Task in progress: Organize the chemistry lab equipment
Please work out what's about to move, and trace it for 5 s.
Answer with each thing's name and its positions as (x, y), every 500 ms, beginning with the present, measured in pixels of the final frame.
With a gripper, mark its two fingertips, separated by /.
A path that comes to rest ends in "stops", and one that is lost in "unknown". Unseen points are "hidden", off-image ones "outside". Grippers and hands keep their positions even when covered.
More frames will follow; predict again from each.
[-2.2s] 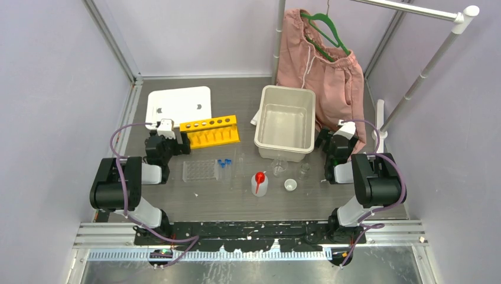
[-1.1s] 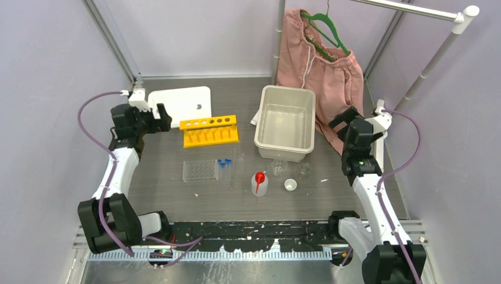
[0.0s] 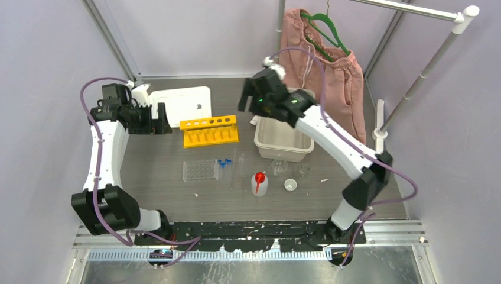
clear glass test tube: (234, 162) (234, 162) (234, 162) (230, 160) (226, 157) (218, 152) (194, 141) (187, 143) (185, 143) (185, 141) (192, 131)
robot's left gripper: (150, 131)/(171, 130) (148, 126)/(169, 125) (150, 128)/(170, 127) (151, 128)/(170, 128) (153, 130)/(173, 130) (166, 132)/(181, 132) (184, 140)/(193, 142) (190, 142)/(193, 142) (189, 142)/(191, 143) (188, 143)/(190, 144) (181, 141)/(195, 148)
robot's right gripper: (240, 106)/(261, 111) (228, 141)/(240, 142) (232, 151)/(239, 151) (233, 154)/(238, 154) (235, 153)/(240, 154) (215, 122)/(220, 122) (187, 115)/(192, 115) (180, 113)/(185, 113) (184, 115)/(197, 116) (181, 124)/(188, 124) (187, 121)/(191, 120)

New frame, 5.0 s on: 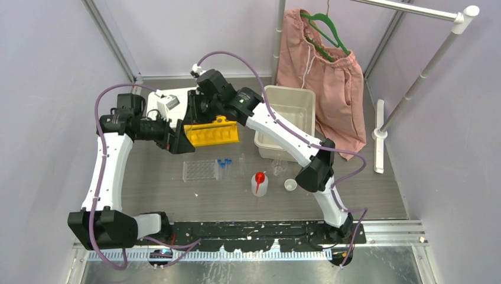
clear glass test tube: (190, 132) (212, 120) (211, 118) (211, 121) (211, 122) stops
robot's left gripper: (182, 141)/(195, 148) (168, 140)/(185, 140) (164, 140)/(181, 138) stops
robot's right gripper: (185, 122)/(190, 122) (208, 101)/(212, 99) (203, 94)/(208, 92) (204, 103)/(209, 100) (205, 107)/(209, 105) (206, 116)/(210, 113) (209, 119)/(213, 117) (208, 124)/(220, 117) (218, 116)/(225, 115) (235, 152)/(241, 151) (237, 160)/(243, 160)

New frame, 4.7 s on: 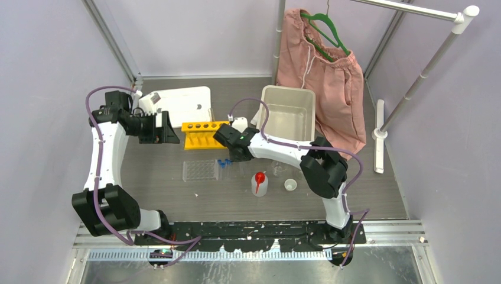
clear glass test tube: (241, 162) (241, 162) (240, 163) (235, 162) (193, 135) (179, 134) (173, 134) (176, 132) (177, 132) (179, 133) (193, 130)
robot's left gripper: (163, 141)/(179, 140) (162, 140)/(179, 139) (162, 140)/(178, 139) (163, 140)/(179, 139) (174, 140)/(182, 141) (178, 140)/(181, 140) (179, 141)/(179, 141) (179, 143)/(179, 144) (179, 145)/(180, 145) (179, 145)/(180, 146) (168, 142)/(183, 144)
robot's right gripper: (237, 158)/(243, 157) (237, 163)/(243, 163) (236, 166)/(242, 165) (233, 159)/(234, 159) (191, 130)/(193, 130) (173, 126)/(175, 126) (172, 123)/(182, 124) (168, 122)/(176, 123) (172, 127)/(178, 127) (174, 128)/(177, 128) (189, 118)/(192, 118)

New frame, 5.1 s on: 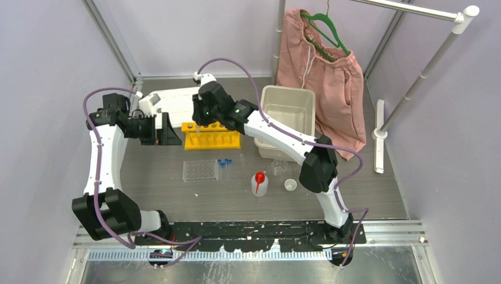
robot's left gripper: (165, 142)/(181, 142) (155, 143)/(171, 138) stops
robot's right gripper: (194, 119)/(197, 118) (191, 121)/(194, 120) (190, 122)/(193, 120) (192, 124)/(195, 122) (192, 125)/(195, 123) (191, 125)/(194, 123) (192, 125)/(194, 123) (191, 123)/(193, 122) (191, 124)/(194, 122) (193, 129)/(196, 128) (195, 134)/(197, 132)

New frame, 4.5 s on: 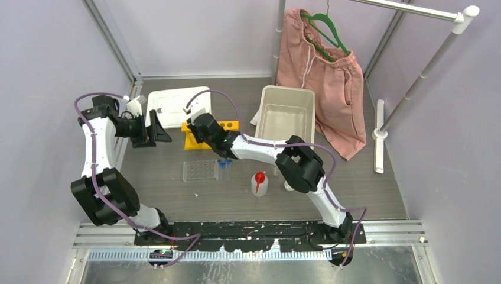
clear glass test tube: (243, 163) (243, 163) (243, 163) (243, 163) (243, 163) (243, 163) (242, 160) (202, 136) (183, 130) stops
robot's left gripper: (156, 144)/(171, 139) (156, 144)/(171, 139) (156, 144)/(171, 139) (157, 142)/(171, 137) (158, 141)/(171, 135) (157, 140)/(171, 135) (160, 138)/(174, 133) (178, 140)/(189, 142) (182, 141)/(191, 143) (184, 141)/(187, 141) (184, 141)/(186, 141)
robot's right gripper: (193, 129)/(196, 128) (195, 133)/(197, 132) (194, 142)/(205, 135) (229, 140)/(238, 138) (239, 157)/(247, 155) (241, 161)/(246, 160) (241, 159)/(244, 159) (201, 130)/(204, 131) (180, 129)/(183, 129) (180, 130)/(183, 130) (178, 129)/(187, 130)

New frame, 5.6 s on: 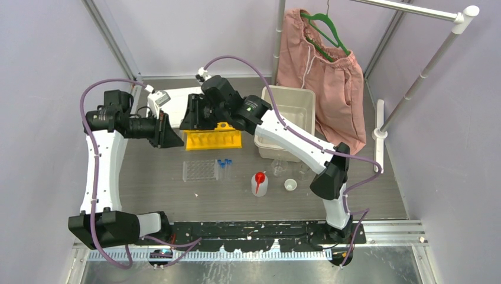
clear glass test tube: (182, 133) (192, 134) (201, 134) (217, 130) (220, 130) (220, 132) stops
robot's left gripper: (182, 141)/(184, 142) (182, 143)/(184, 144) (176, 139)/(189, 148) (170, 138)/(186, 141) (167, 138)/(184, 140) stops
robot's right gripper: (181, 127)/(190, 127) (178, 128)/(183, 128) (188, 126)/(191, 126) (220, 125)/(223, 123) (217, 121)/(220, 120) (219, 125)/(222, 124) (219, 126)/(222, 125) (220, 128)/(223, 127) (220, 130)/(228, 127) (223, 149)/(227, 148) (230, 167)/(234, 167)

